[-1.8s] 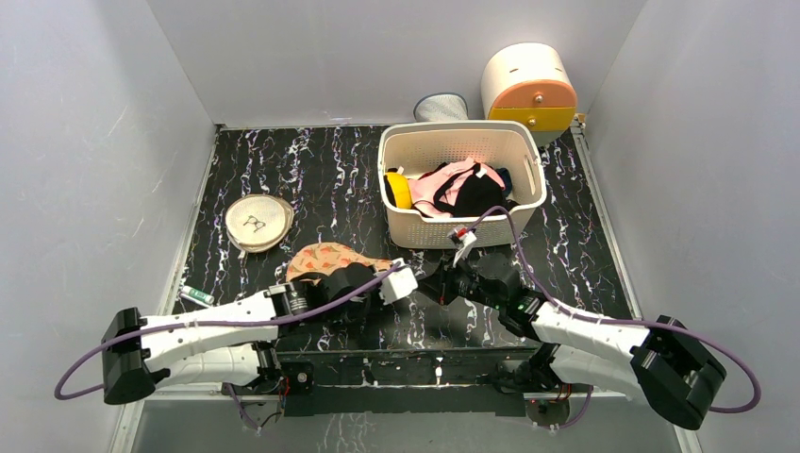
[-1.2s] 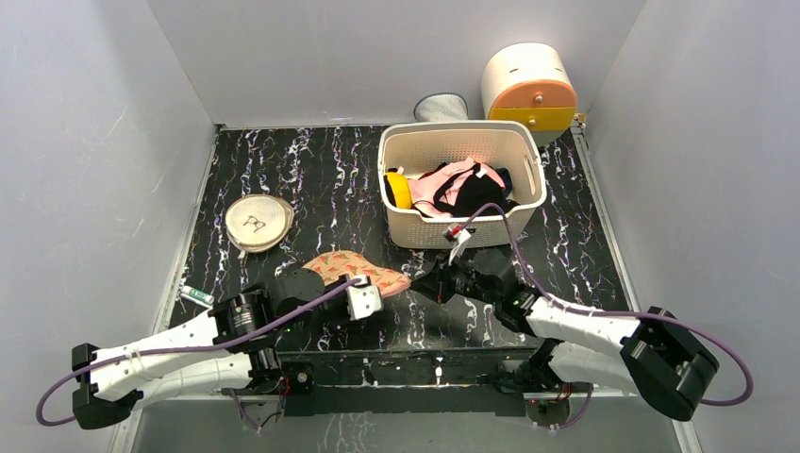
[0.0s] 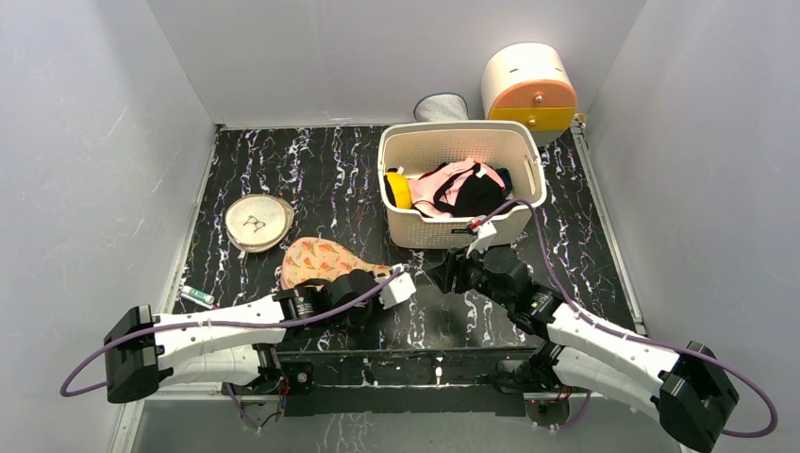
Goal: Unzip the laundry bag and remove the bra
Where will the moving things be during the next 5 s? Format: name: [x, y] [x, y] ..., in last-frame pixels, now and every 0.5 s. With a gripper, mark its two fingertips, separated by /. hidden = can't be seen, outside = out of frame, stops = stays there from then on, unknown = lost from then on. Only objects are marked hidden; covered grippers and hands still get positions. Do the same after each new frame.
peach patterned laundry bag: [331, 269] [317, 270] [318, 267] [320, 265] [320, 264] [320, 264] [322, 263] [322, 257] [319, 246] stops
robot's left gripper: [379, 292]/[380, 294] [364, 261]/[370, 266] [339, 235]/[369, 258] [342, 268]/[348, 297] [339, 272]/[341, 297] [336, 275]/[336, 275] [338, 250]/[338, 250] [326, 217]/[327, 217] [288, 182]/[307, 195] [259, 164]/[295, 174] [267, 161]/[305, 164]
robot's right gripper: [429, 271]/[441, 266] [426, 269]/[438, 264] [427, 268]/[440, 263] [428, 272]/[441, 267] [432, 276]/[445, 271] [434, 277]/[446, 272] [433, 280]/[445, 275] [432, 282]/[444, 277] [430, 283]/[442, 278] [420, 279]/[432, 273] [387, 291]/[399, 281]

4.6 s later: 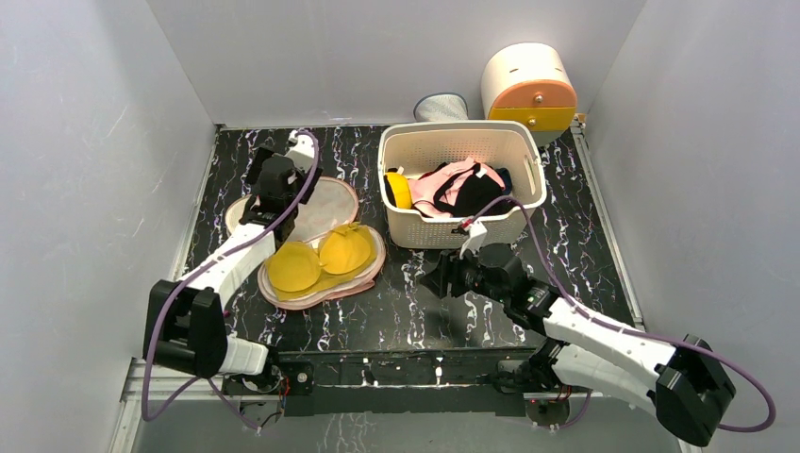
yellow bra: [322, 262] [321, 262] [321, 261] [320, 261] [321, 257] [313, 260] [316, 250] [340, 202] [428, 154] [466, 166] [468, 183]
robot's left gripper: [259, 166]/[294, 177] [266, 160]/[304, 164] [260, 169]/[298, 171] [256, 169]/[294, 170] stops
robot's right gripper: [421, 279]/[433, 274] [393, 287]/[405, 279] [339, 323]/[346, 293] [333, 284]/[335, 260] [333, 278]/[334, 259] [329, 264]/[329, 264] [318, 243]/[318, 243] [324, 204]/[324, 204] [384, 128]/[384, 128] [455, 107]/[455, 107] [471, 170]/[471, 170]

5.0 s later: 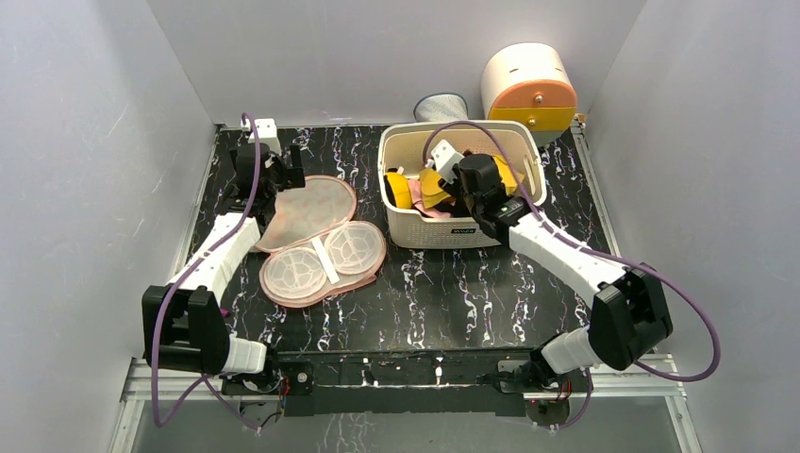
peach patterned laundry bag: [312, 241] [312, 241] [312, 241] [312, 241] [312, 241] [312, 239] [312, 237] [318, 244] [323, 257] stops
robot's left gripper: [257, 170]/[293, 167] [268, 178]/[302, 175] [284, 187]/[315, 192] [297, 170]/[323, 176] [292, 180]/[316, 182] [302, 185]/[306, 185] [300, 174]/[300, 174] [324, 201]/[324, 201] [332, 230]/[332, 230] [322, 241]/[345, 240] [274, 144]/[311, 149]
robot's right gripper: [468, 182]/[478, 171] [447, 206]/[473, 184] [438, 270]/[454, 246] [437, 281]/[450, 255] [437, 283]/[450, 256] [437, 283]/[450, 256] [437, 281]/[451, 255] [438, 277]/[452, 253] [441, 257]/[466, 239] [452, 201]/[487, 198] [478, 145]/[522, 144]

